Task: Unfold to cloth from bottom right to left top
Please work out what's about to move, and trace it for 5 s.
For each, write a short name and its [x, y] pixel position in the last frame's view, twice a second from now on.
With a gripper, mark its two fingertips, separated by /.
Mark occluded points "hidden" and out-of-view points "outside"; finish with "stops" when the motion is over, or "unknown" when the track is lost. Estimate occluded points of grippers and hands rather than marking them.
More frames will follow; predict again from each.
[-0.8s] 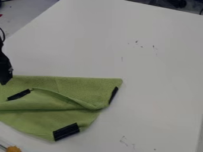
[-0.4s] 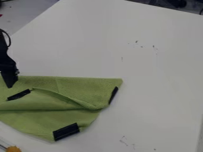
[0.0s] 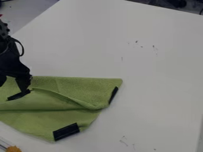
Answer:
green cloth with black tape: [54, 103] [54, 103] [54, 103] [54, 103] [54, 103] [51, 100] [48, 96] [48, 90] [49, 88] [49, 86] [49, 85]
black robot gripper: [24, 92]/[0, 87] [29, 95]/[6, 90] [32, 98]/[10, 92] [32, 98]/[11, 93] [29, 98]/[16, 94] [29, 84]/[22, 83] [31, 64]/[26, 62] [31, 48]/[28, 46] [36, 46]/[33, 44] [36, 40]/[32, 38] [37, 37]/[32, 34]

